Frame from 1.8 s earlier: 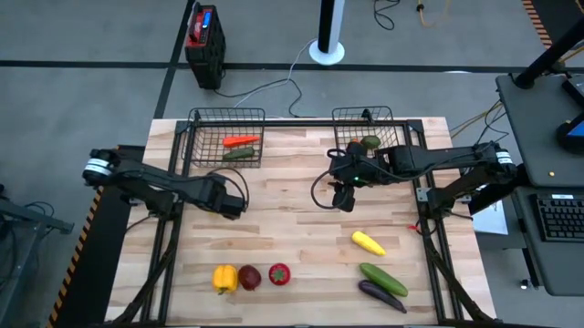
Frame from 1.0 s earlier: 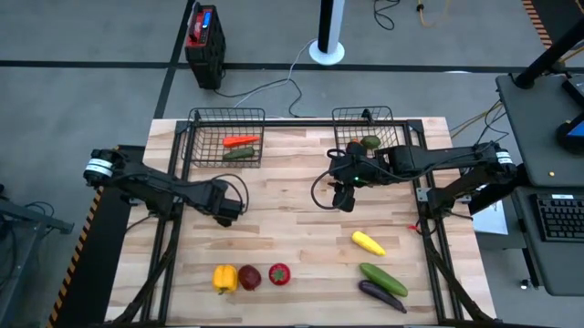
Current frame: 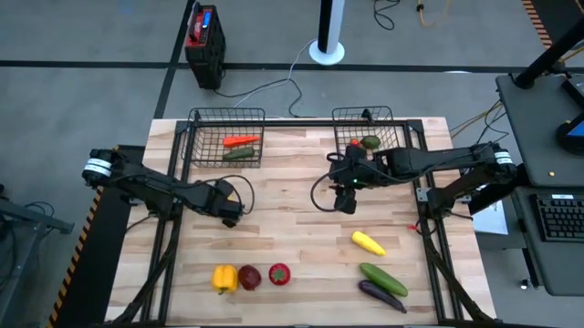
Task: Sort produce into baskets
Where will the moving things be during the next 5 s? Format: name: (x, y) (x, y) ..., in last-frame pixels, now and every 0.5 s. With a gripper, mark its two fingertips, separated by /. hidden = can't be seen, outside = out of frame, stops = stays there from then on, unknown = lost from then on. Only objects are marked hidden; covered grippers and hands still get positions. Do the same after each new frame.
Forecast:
yellow lemon: (228, 197) (264, 199) (287, 214) (288, 218) (288, 218) (289, 218) (289, 217) (310, 188) (343, 169) (377, 154) (386, 153)
robot's left gripper: (217, 199)/(225, 205) (267, 195)/(271, 206) (292, 210)/(292, 224) (293, 213)/(293, 227) (294, 213)/(293, 226) (294, 213)/(293, 226) (294, 210)/(293, 227) (278, 198)/(282, 218) (273, 196)/(278, 215) stops
robot's right gripper: (330, 187)/(333, 177) (313, 217)/(313, 206) (305, 230)/(304, 217) (301, 228)/(301, 209) (288, 231)/(288, 206) (288, 227)/(288, 210) (288, 224)/(288, 211) (301, 196)/(304, 184) (349, 141)/(358, 135) (374, 145)/(383, 141) (377, 150)/(386, 145)

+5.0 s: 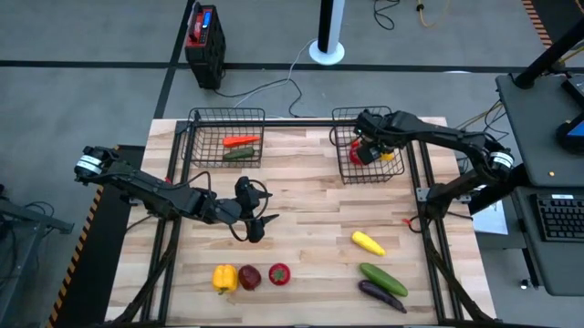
yellow lemon: (386, 153) (386, 153) (386, 153) (385, 153) (383, 154) (377, 158) (375, 157) (374, 157) hidden (373, 157) (373, 157)
robot's left gripper: (272, 196)/(278, 214) (272, 196)/(278, 214) (272, 196)/(278, 214) (272, 196)/(278, 214) (272, 196)/(278, 214) (272, 196)/(278, 214) (273, 198)/(278, 216) (275, 212)/(277, 232) (278, 220)/(281, 241) (272, 239)/(274, 261) (264, 260)/(264, 281)
robot's right gripper: (377, 150)/(386, 145) (376, 151)/(385, 146) (376, 150)/(384, 145) (375, 150)/(384, 145) (375, 150)/(384, 145) (374, 150)/(385, 144) (372, 148)/(383, 142) (357, 150)/(367, 142) (332, 186)/(337, 174) (315, 222)/(315, 207) (298, 259)/(295, 243)

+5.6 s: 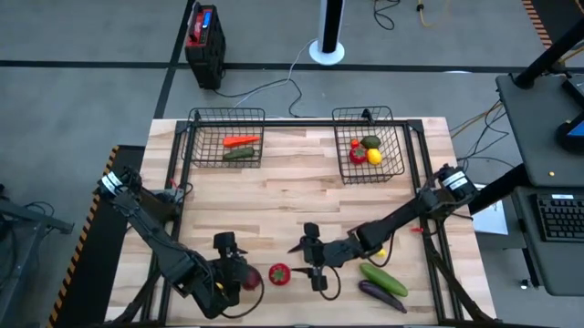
red tomato: (279, 274) (279, 274) (279, 272) (278, 271) (280, 267) (284, 261) (297, 232) (311, 211) (330, 169) (357, 133) (355, 132)
robot's left gripper: (247, 253)/(249, 273) (249, 250)/(252, 269) (249, 250)/(251, 270) (250, 252)/(253, 271) (252, 250)/(255, 270) (254, 257)/(256, 276) (269, 240)/(270, 255) (284, 230)/(284, 246) (274, 217)/(277, 235) (271, 209)/(276, 226) (271, 207)/(276, 224)
robot's right gripper: (290, 269)/(288, 254) (283, 282)/(281, 257) (278, 283)/(277, 259) (279, 283)/(279, 259) (280, 280)/(279, 262) (285, 269)/(284, 249) (296, 243)/(297, 224) (308, 226)/(311, 210) (325, 169)/(337, 156) (353, 131)/(368, 124) (350, 135)/(364, 127)

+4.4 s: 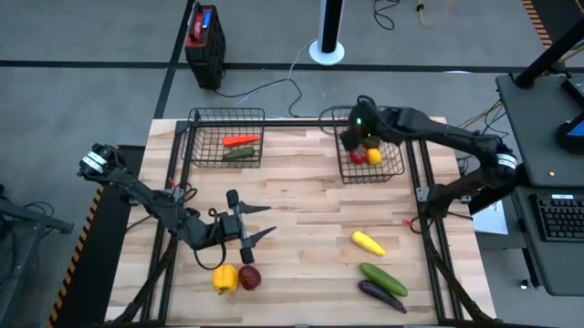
robot's left gripper: (271, 209)/(276, 226) (271, 209)/(276, 226) (270, 206)/(276, 223) (270, 206)/(276, 223) (270, 206)/(276, 223) (270, 206)/(276, 223) (270, 206)/(276, 223) (270, 206)/(276, 223) (270, 207)/(276, 224) (269, 210)/(274, 226) (262, 224)/(264, 240)
robot's right gripper: (351, 132)/(366, 124) (352, 135)/(365, 127) (349, 134)/(362, 126) (348, 134)/(361, 126) (345, 134)/(358, 127) (346, 135)/(360, 127) (348, 136)/(363, 127) (352, 132)/(368, 123) (342, 155)/(354, 143) (344, 196)/(354, 183) (363, 225)/(372, 212)

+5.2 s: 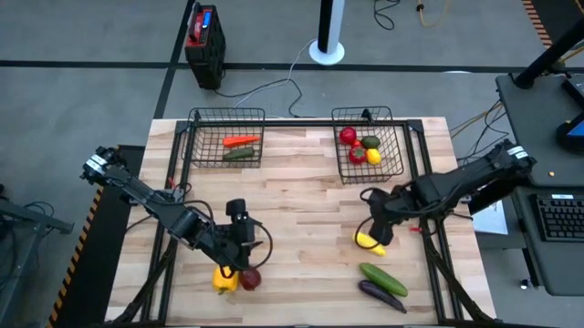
yellow corn cob: (368, 242) (368, 242) (368, 242) (368, 244) hidden (342, 220) (328, 220) (313, 221) (306, 222) stops
robot's left gripper: (262, 224)/(263, 241) (263, 217)/(266, 233) (264, 215)/(267, 231) (265, 215)/(268, 231) (265, 216)/(269, 231) (271, 224)/(273, 240) (283, 228)/(284, 245) (285, 221)/(287, 239) (292, 212)/(295, 233) (305, 214)/(306, 235) (310, 216)/(310, 231)
robot's right gripper: (375, 229)/(383, 215) (373, 237)/(380, 223) (369, 249)/(375, 233) (365, 251)/(370, 235) (364, 246)/(367, 237) (349, 234)/(351, 225) (324, 226)/(325, 215) (308, 230)/(309, 219) stops

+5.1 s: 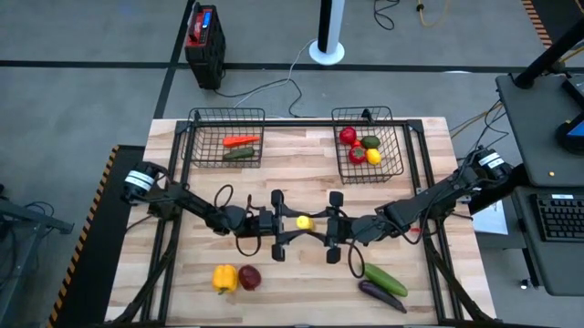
yellow corn cob: (306, 223) (303, 219) (281, 196) (254, 168) (227, 140) (219, 135) (215, 134) (211, 134) (212, 145) hidden (211, 150)
robot's left gripper: (310, 217)/(310, 229) (309, 214)/(310, 225) (283, 180)/(288, 189) (244, 141)/(250, 148) (223, 129)/(229, 134) (229, 129)/(229, 137) (225, 130)/(224, 137) (225, 130)/(225, 140) (225, 129)/(225, 140) (237, 142)/(240, 155) (254, 165)/(257, 179)
robot's right gripper: (304, 229)/(305, 218) (305, 231)/(306, 214) (315, 224)/(318, 204) (315, 221)/(318, 201) (314, 219)/(317, 199) (314, 216)/(318, 198) (316, 217)/(319, 198) (316, 217)/(319, 199) (316, 217)/(319, 199) (321, 216)/(325, 198) (339, 228)/(343, 211)

